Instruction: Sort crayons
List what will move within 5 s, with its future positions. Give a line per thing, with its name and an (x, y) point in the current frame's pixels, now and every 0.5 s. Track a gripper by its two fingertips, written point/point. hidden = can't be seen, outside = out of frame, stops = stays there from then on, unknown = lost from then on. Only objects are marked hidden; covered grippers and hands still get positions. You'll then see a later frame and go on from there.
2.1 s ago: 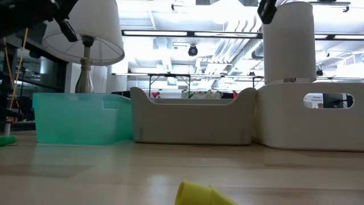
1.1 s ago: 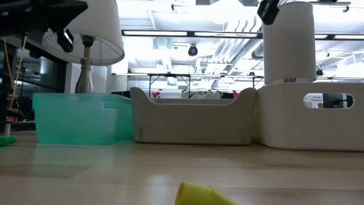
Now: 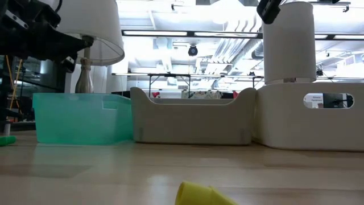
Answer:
robot's left gripper: (87, 46)/(87, 46) (87, 46)/(87, 46) (87, 46)/(87, 46) (87, 46)/(87, 46) (87, 46)/(87, 46) (87, 46)/(87, 46) (88, 46)/(88, 46) (88, 46)/(88, 46) (88, 46)/(88, 46) (86, 39)/(86, 39) (84, 38)/(84, 38)
robot's right gripper: outside outside outside (281, 2)/(281, 2) outside (287, 4)/(287, 4) (286, 23)/(286, 23) (284, 59)/(284, 59) (287, 76)/(287, 76) (289, 53)/(289, 53) (292, 45)/(292, 45)

